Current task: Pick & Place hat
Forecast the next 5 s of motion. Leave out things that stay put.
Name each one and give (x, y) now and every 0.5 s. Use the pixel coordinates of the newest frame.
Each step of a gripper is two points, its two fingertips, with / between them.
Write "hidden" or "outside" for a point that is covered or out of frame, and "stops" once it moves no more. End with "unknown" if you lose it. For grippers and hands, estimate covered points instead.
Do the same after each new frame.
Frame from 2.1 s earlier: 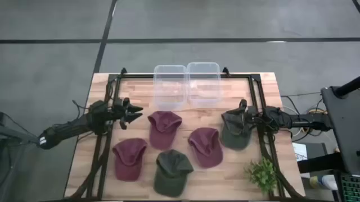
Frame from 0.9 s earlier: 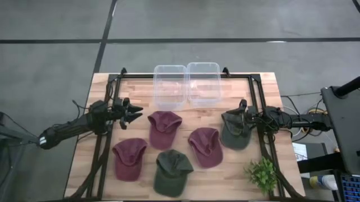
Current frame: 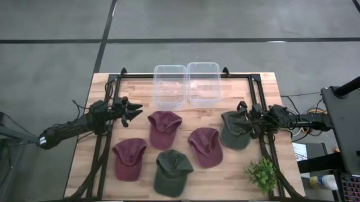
robot's right gripper: (233, 123)/(230, 116) (234, 126)/(231, 120) (230, 129)/(230, 123) (225, 131)/(226, 125) (231, 133)/(233, 127) (232, 133)/(233, 127) (233, 134)/(234, 126) (233, 135)/(235, 126) (234, 142)/(235, 130) (247, 153)/(244, 139) (252, 149)/(248, 136)

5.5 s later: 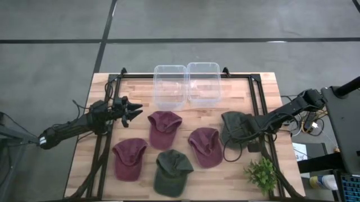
dark green cap: (236, 130) (236, 130) (236, 130) (237, 130) (238, 127) (237, 119) (226, 98) (215, 77) (210, 76) (206, 80) (203, 83)
robot's right gripper: (250, 142)/(246, 129) (253, 145)/(247, 132) (251, 141)/(245, 129) (250, 141)/(245, 128) (246, 138)/(244, 134) (249, 131)/(249, 131) (233, 114)/(233, 114) (220, 84)/(220, 84) (206, 79)/(206, 78) (205, 82)/(205, 82) (201, 85)/(203, 83)

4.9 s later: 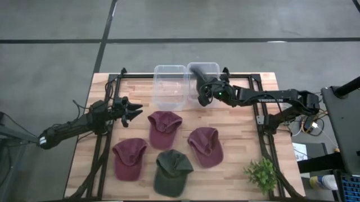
robot's left gripper: (142, 107)/(142, 111) (142, 107)/(142, 111) (142, 107)/(142, 111) (142, 107)/(142, 111) (140, 107)/(139, 112) (138, 107)/(136, 113) (142, 110)/(140, 115) (142, 111)/(140, 116) (142, 113)/(140, 118) stops
robot's right gripper: (202, 85)/(203, 83) (202, 82)/(204, 80) (201, 82)/(205, 78) (198, 123)/(197, 119) (203, 148)/(202, 145) (197, 168)/(195, 165) (191, 177)/(189, 171) (189, 176)/(186, 168) (183, 176)/(182, 168) (185, 174)/(184, 166) (184, 163)/(184, 159)

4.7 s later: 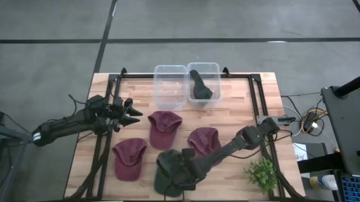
dark green cap: (172, 173) (172, 171) (182, 158) (199, 118) (200, 82) (198, 76) (199, 78) (202, 82) (204, 85) (205, 87) (206, 88)
robot's right gripper: (184, 171)/(184, 163) (183, 161)/(184, 161) (184, 151)/(184, 151) (199, 104)/(199, 104) (206, 62)/(206, 62) (205, 51)/(205, 51) (203, 50)/(203, 50) (201, 65)/(201, 65) (199, 76)/(199, 76) (200, 82)/(200, 82) (203, 87)/(204, 84)

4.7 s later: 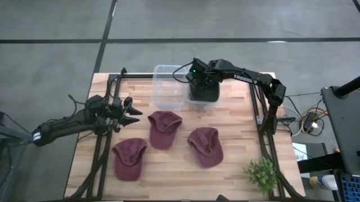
dark green cap: (205, 88) (207, 89) (209, 90) (209, 90) (209, 90) (210, 91) stops
clear plastic bin: (204, 86) (206, 87) (208, 88) (208, 89) (208, 89) (209, 89) stops
robot's right gripper: (201, 84)/(202, 83) (204, 88)/(206, 85) (208, 91)/(210, 88) (210, 91)/(211, 88) (206, 88)/(209, 84) (205, 92)/(207, 87) (205, 97)/(206, 96) (210, 99)/(210, 99) (210, 95)/(210, 95) (207, 100)/(207, 100) (213, 129)/(213, 129)

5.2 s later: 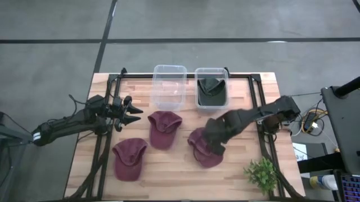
maroon cap: (206, 146) (206, 146) (206, 146) (206, 146) (206, 146) (206, 147) (199, 150) (186, 122) (181, 94) (179, 75) (181, 72)
robot's left gripper: (142, 112)/(140, 117) (142, 112)/(140, 118) (142, 112)/(140, 118) (142, 112)/(140, 118) (142, 112)/(140, 118) (142, 112)/(140, 118) (143, 112)/(140, 117) (141, 109)/(139, 113) (142, 100)/(140, 104) (150, 90)/(149, 94) (159, 86)/(159, 90)
robot's right gripper: (220, 137)/(220, 137) (228, 140)/(230, 136) (224, 143)/(229, 138) (217, 147)/(223, 142) (214, 146)/(220, 141) (215, 143)/(216, 143) (207, 144)/(207, 144) (197, 124)/(197, 124) (197, 93)/(197, 93) (194, 78)/(194, 78) (196, 76)/(196, 76)

